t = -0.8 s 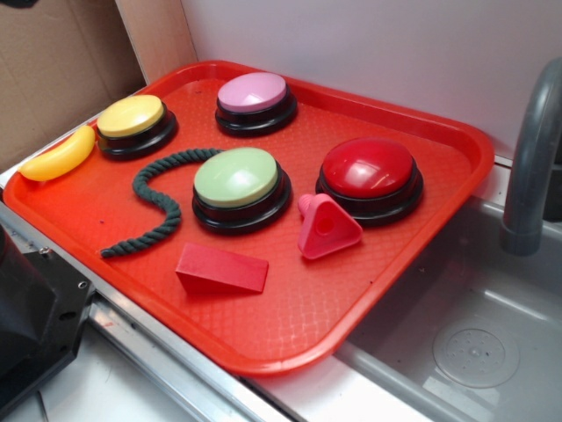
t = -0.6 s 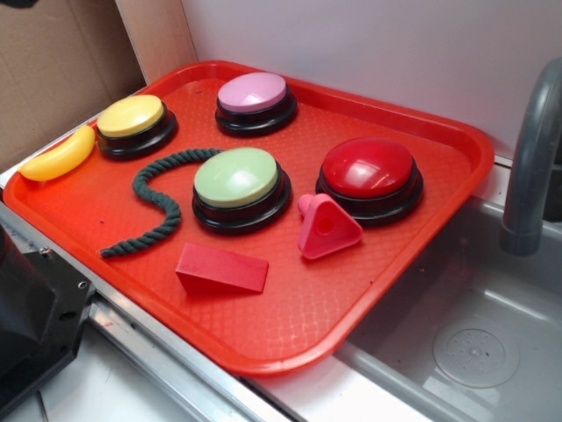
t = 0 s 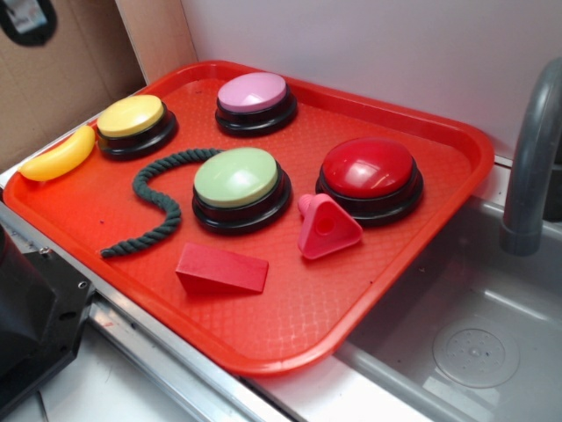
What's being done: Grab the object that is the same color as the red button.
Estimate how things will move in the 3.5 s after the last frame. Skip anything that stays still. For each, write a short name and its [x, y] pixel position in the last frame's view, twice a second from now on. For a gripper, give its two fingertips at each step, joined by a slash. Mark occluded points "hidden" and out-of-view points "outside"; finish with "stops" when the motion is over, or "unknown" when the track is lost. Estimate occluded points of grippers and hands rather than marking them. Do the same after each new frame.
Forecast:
red wedge block: [220, 270] [220, 270] [220, 270] [220, 270] [220, 270] [222, 272] [209, 260] [194, 247]
black robot gripper: [33, 42]/[53, 0] [92, 136]/[104, 75] [143, 233]/[153, 162] [172, 278]/[170, 204] [192, 304]/[184, 232] [206, 317]/[197, 254] [195, 304]/[186, 246] [181, 289]/[173, 234]

